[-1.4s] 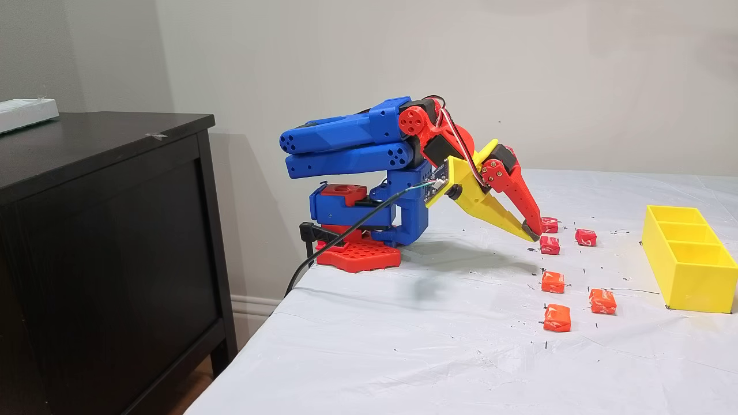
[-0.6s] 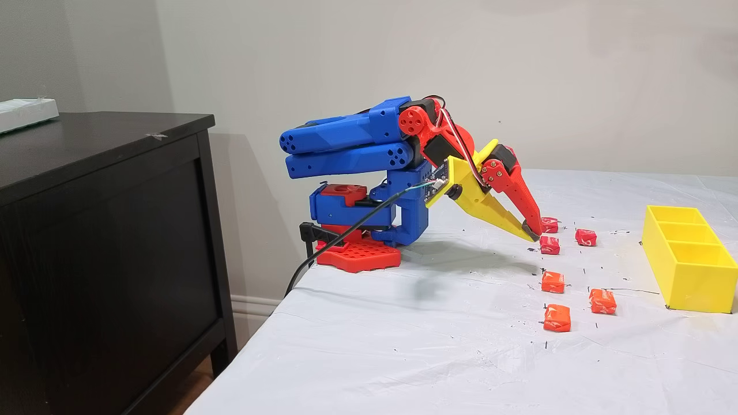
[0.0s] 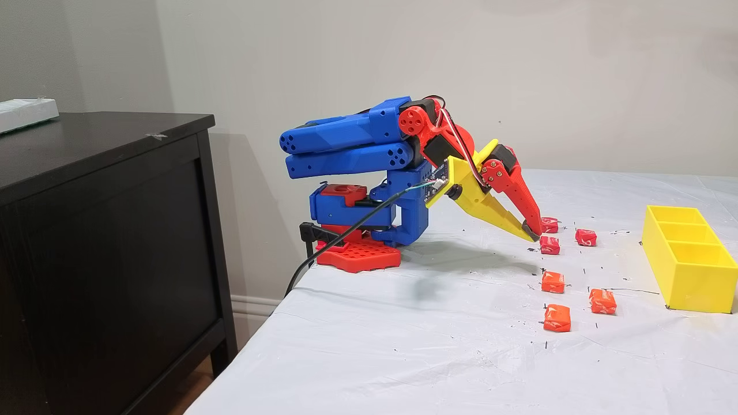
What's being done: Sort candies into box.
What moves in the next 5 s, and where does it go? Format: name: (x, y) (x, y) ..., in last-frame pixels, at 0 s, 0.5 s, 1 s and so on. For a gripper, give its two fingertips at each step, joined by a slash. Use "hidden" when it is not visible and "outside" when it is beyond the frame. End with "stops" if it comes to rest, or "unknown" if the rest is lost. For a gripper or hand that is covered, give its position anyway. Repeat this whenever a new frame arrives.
yellow and red gripper: (535, 241)/(540, 237) (533, 241)/(538, 238) (531, 241)/(536, 238) (526, 216)/(532, 213) (526, 185)/(531, 182) (534, 171)/(540, 171) (531, 196)/(564, 196) (529, 209)/(579, 207) (526, 219)/(576, 217) (530, 226)/(579, 222) (534, 229)/(564, 225)

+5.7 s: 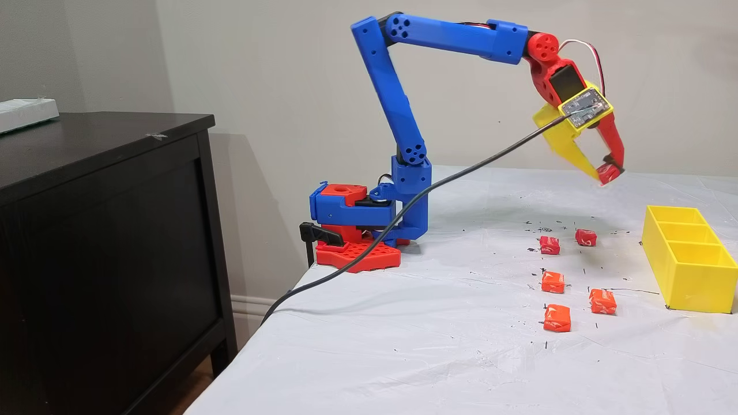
red wrapped candy: (608, 173) (652, 176) (666, 190) (670, 199) (675, 202) hidden hidden hidden hidden hidden hidden
yellow and red gripper: (600, 180)/(619, 171) (642, 182)/(665, 173) (658, 196)/(681, 186) (662, 202)/(687, 192) (661, 201)/(684, 190) (648, 199)/(660, 194) (621, 204)/(629, 203) (572, 219)/(587, 219) (576, 223)/(619, 219) (575, 227)/(620, 224) (571, 238)/(614, 237)

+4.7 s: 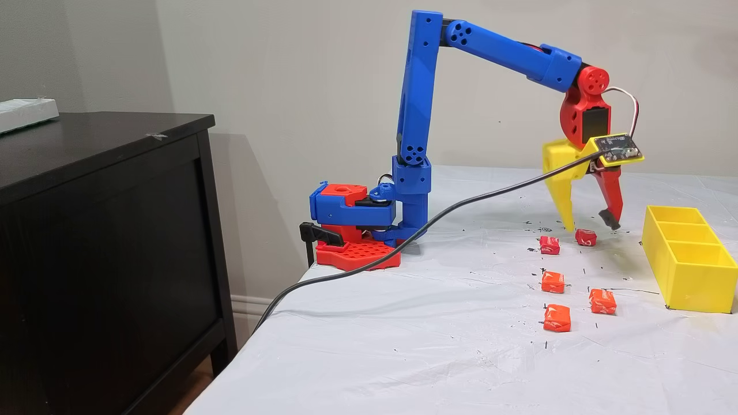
red wrapped candy: (586, 237) (586, 237) (581, 231) (630, 191) (660, 203) (679, 214) (680, 221) hidden hidden hidden hidden
yellow and red gripper: (572, 231)/(616, 228) (571, 243)/(612, 242) (571, 237)/(589, 234) (620, 201)/(642, 193) (651, 212)/(675, 204) (671, 224)/(695, 216) (670, 229)/(709, 218) (644, 222)/(689, 211) (583, 217)/(592, 216) (561, 226)/(588, 226) (539, 236)/(584, 237)

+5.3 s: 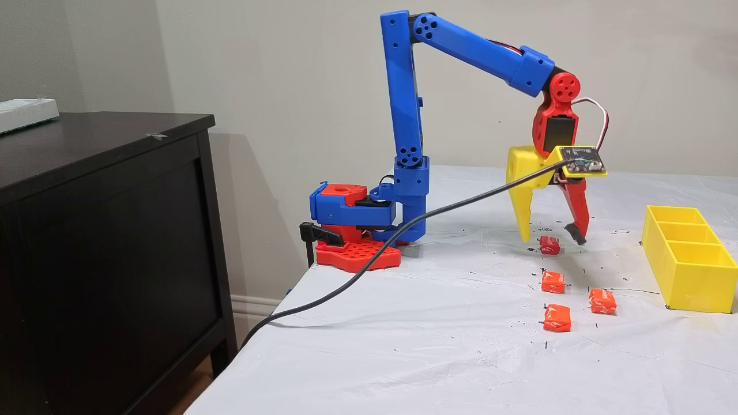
red wrapped candy: (550, 246) (550, 246) (550, 246) (550, 246) (562, 235) (625, 196) (673, 208) (695, 222) (705, 230) hidden hidden
yellow and red gripper: (526, 242)/(582, 243) (531, 245)/(588, 245) (534, 248)/(590, 247) (534, 251)/(582, 251) (551, 242)/(573, 239) (615, 206)/(641, 198) (664, 219)/(692, 211) (683, 233)/(714, 224) (690, 242)/(724, 231) (687, 243)/(736, 225) (646, 246)/(685, 234)

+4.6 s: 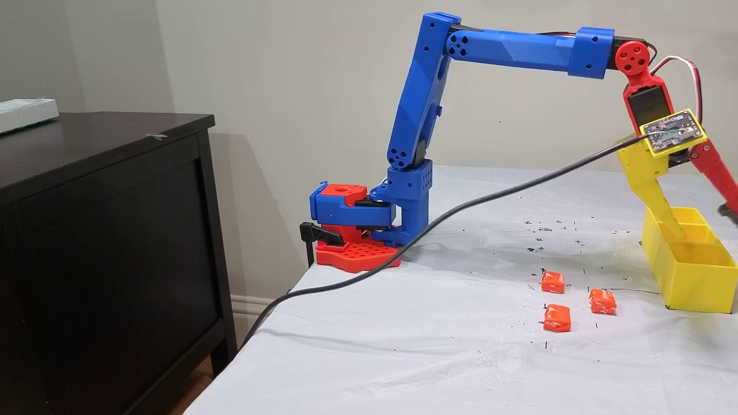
orange wrapped candy: (553, 281) (553, 281) (553, 281) (553, 281) (553, 281) (553, 281) (553, 281) (553, 280) (553, 271) (579, 243) (624, 202)
yellow and red gripper: (686, 242)/(737, 224) (636, 247)/(671, 236) (586, 253)/(605, 248) (549, 260)/(571, 261) (534, 269)/(585, 273) (531, 276)/(587, 281) (532, 283)/(586, 288) (533, 286)/(583, 291) (537, 278)/(570, 279) (567, 250)/(593, 248) (613, 210)/(639, 203)

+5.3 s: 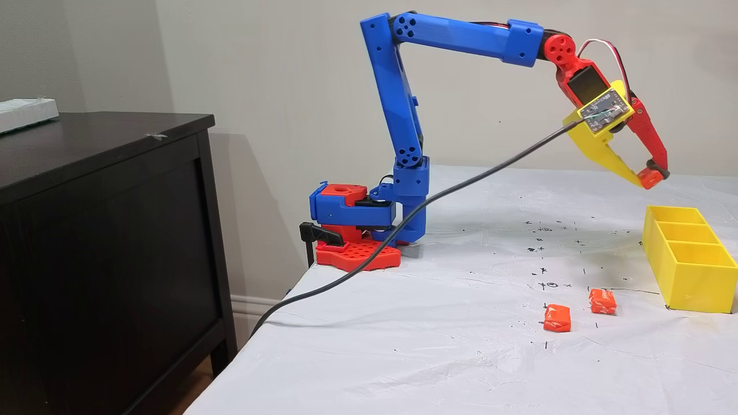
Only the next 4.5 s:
orange wrapped candy: (650, 178) (671, 191) (666, 204) (675, 197) hidden hidden hidden hidden hidden hidden
yellow and red gripper: (641, 186)/(666, 176) (663, 198)/(688, 190) (658, 213)/(683, 203) (666, 206)/(695, 194) (661, 207)/(704, 188) (655, 197)/(668, 191) (630, 220)/(639, 218) (601, 251)/(611, 252) (584, 270)/(620, 271) (580, 284)/(640, 284)

